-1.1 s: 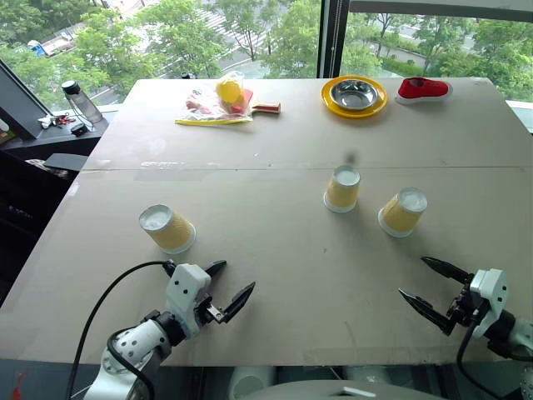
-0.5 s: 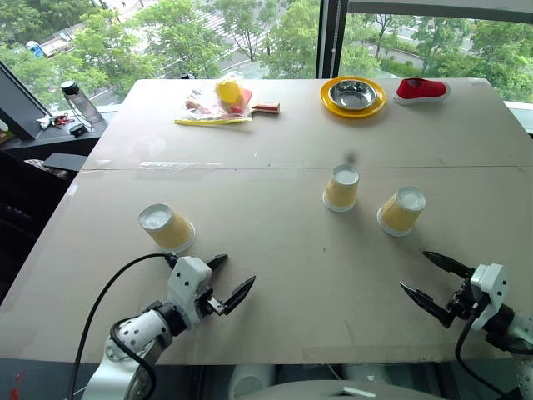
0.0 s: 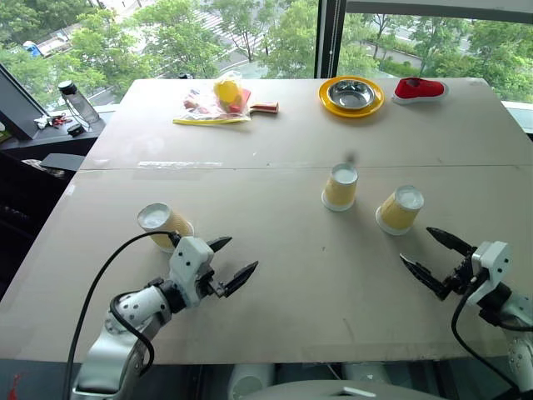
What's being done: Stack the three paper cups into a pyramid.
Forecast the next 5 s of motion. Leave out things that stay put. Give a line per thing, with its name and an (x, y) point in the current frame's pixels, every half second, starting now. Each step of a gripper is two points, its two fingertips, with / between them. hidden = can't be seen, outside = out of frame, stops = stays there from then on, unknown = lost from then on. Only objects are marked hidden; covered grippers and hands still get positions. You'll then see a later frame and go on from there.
yellow paper cup: (401, 212) (397, 208) (390, 210) (356, 214) (285, 195) (280, 192) stops
yellow paper cup: (341, 188) (338, 186) (338, 186) (338, 186) (338, 186) (336, 185) (334, 185) (328, 187) (314, 197) stops
yellow paper cup: (167, 228) (161, 227) (161, 227) (161, 227) (161, 227) (158, 229) (154, 230) (151, 231) (151, 231) (151, 231) (155, 228)
left gripper: (232, 238)/(258, 261) (266, 206)/(283, 245) (273, 204)/(289, 246) (252, 203)/(275, 235) (225, 208)/(253, 233) (235, 202)/(262, 230) (248, 194)/(273, 226) (255, 192)/(279, 226) (239, 208)/(266, 236) (227, 208)/(256, 233) (176, 215)/(215, 227)
right gripper: (426, 227)/(399, 254) (422, 186)/(391, 204) (408, 193)/(380, 206) (372, 198)/(348, 212) (293, 177)/(274, 194) (306, 171)/(285, 187) (326, 168)/(305, 183) (340, 167)/(317, 182) (326, 177)/(303, 194) (319, 177)/(297, 195) (337, 197)/(324, 229)

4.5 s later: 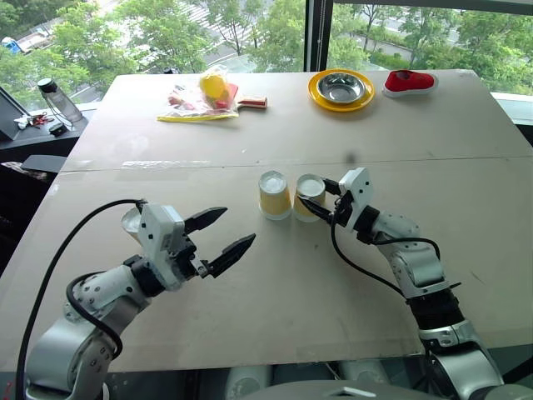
yellow paper cup: (151, 231) (155, 228) (158, 226) (159, 224) (163, 214) (169, 204) (242, 164) (291, 153) (306, 162) (307, 161) (303, 168)
left gripper: (227, 208)/(256, 233) (176, 215)/(215, 227) (124, 223)/(174, 220) (122, 216)/(170, 216) (131, 196)/(173, 198) (143, 181)/(176, 185) (234, 131)/(254, 150) (294, 117)/(305, 142) (315, 128)/(321, 153) (317, 126)/(322, 152) (313, 134)/(319, 160)
right gripper: (319, 177)/(297, 195) (337, 197)/(324, 229) (355, 217)/(350, 264) (359, 213)/(353, 262) (359, 207)/(351, 255) (358, 203)/(350, 250) (376, 189)/(363, 233) (396, 185)/(378, 224) (410, 188)/(387, 225) stops

